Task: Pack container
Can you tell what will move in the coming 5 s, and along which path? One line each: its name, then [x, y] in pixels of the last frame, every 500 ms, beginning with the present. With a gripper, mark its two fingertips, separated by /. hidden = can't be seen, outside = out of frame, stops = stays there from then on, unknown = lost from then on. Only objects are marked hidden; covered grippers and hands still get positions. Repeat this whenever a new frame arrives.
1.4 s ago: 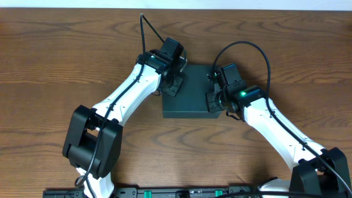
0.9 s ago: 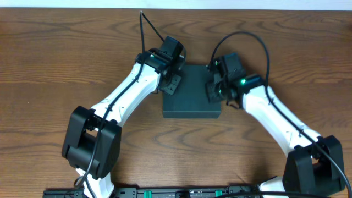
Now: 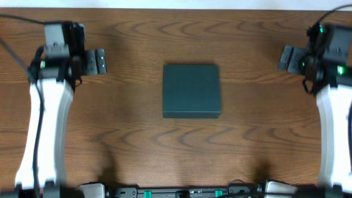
robot's left gripper: [69, 60]/[101, 59] [73, 88]/[105, 87] [83, 98]/[113, 98] stops
robot's right gripper: [284, 55]/[316, 62] [254, 101]/[283, 105] [244, 110]/[273, 111] [245, 109]/[273, 111] [247, 110]/[276, 112] [247, 107]/[277, 107] [250, 106]/[279, 106] [247, 110]/[276, 110] stops

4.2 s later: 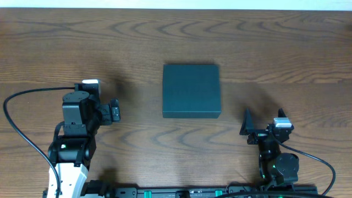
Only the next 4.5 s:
robot's left gripper: [84, 99]/[114, 99] [84, 99]/[114, 99] [84, 99]/[114, 99] [83, 106]/[114, 105] [78, 100]/[111, 101] [86, 107]/[117, 108] [97, 110]/[127, 114] stops

